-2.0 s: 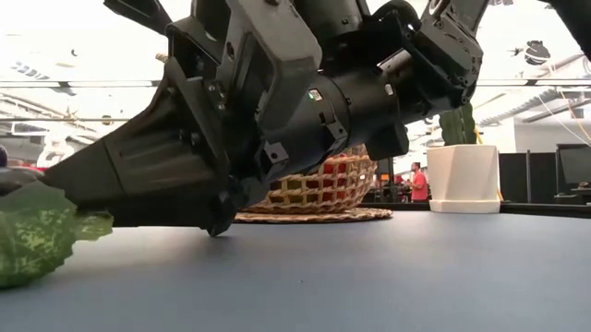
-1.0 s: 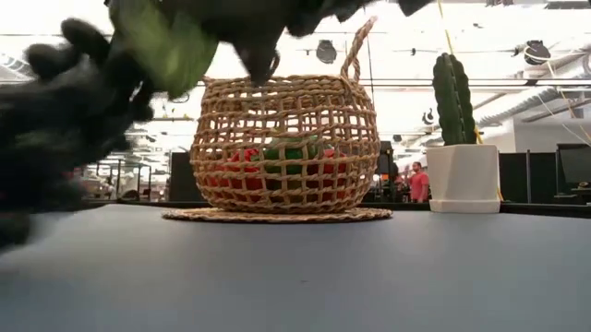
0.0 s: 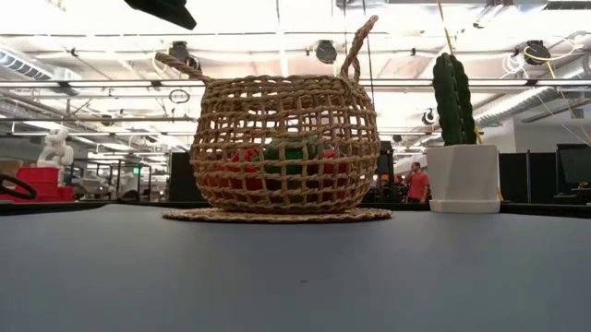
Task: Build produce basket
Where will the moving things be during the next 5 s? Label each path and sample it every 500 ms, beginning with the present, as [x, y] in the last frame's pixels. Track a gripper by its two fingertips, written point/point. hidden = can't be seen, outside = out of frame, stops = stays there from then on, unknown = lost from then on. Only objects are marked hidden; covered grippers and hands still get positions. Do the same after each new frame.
robot's left gripper: [195, 25]/[185, 6] [198, 22]/[188, 1] [200, 19]/outside [201, 18]/outside [202, 16]/outside [204, 14]/outside [204, 14]/outside [204, 14]/outside [207, 9]/outside stops

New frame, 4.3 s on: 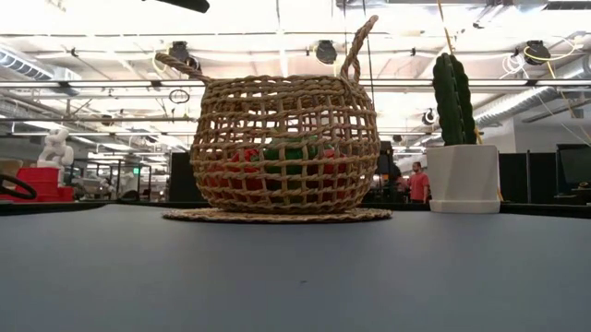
dark grape bunch with green leaf: hidden hidden hidden hidden [322, 4] [277, 13] [290, 44] [299, 82] [304, 113] [305, 128] [312, 138]
robot's left gripper: [208, 7]/outside [208, 7]/outside [209, 6]/outside [209, 6]/outside [209, 6]/outside outside stops
robot's right gripper: outside outside outside outside outside outside [292, 9]/[292, 9] [301, 46]/[301, 46] [306, 83]/[306, 83] [309, 102]/[311, 102] [305, 79]/[312, 82]

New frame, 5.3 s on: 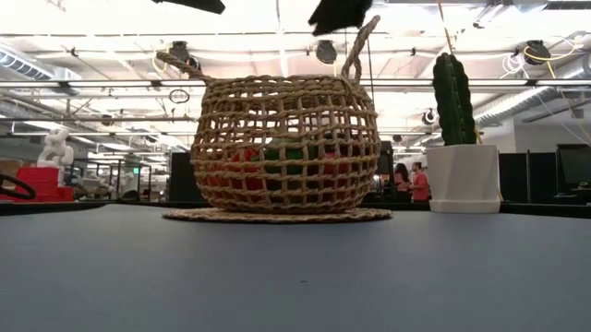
robot's left gripper: [224, 8]/outside outside outside outside outside [130, 7]/[129, 6] [132, 27]/[131, 27] [129, 43]/[129, 43] [121, 44]/[120, 44] [134, 47]/[134, 47] [132, 51]/[132, 51]
robot's right gripper: [310, 28]/[315, 38] outside outside outside [465, 21]/[464, 21] [489, 60]/[489, 60] [501, 62]/[501, 62] [509, 59]/[509, 59] [514, 55]/[514, 55] [519, 56]/[519, 56] [521, 59]/[521, 59]

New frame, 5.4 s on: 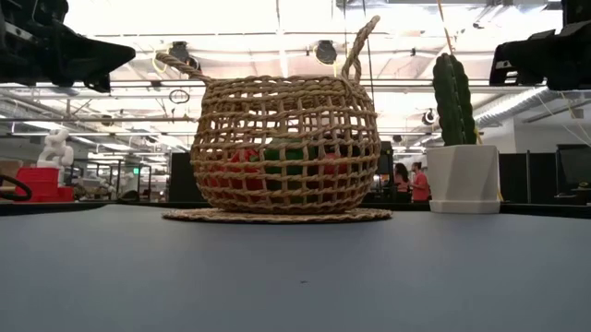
robot's left gripper: [133, 51]/[132, 51] [132, 45]/[132, 45] [132, 57]/[132, 57] [133, 57]/[132, 57] [132, 63]/[132, 62] [140, 64]/[140, 64] [144, 95]/[144, 94] [145, 94]/[143, 93] stops
robot's right gripper: [510, 65]/[510, 65] [493, 76]/[493, 76] [485, 77]/[485, 77] [486, 82]/[486, 82] stops

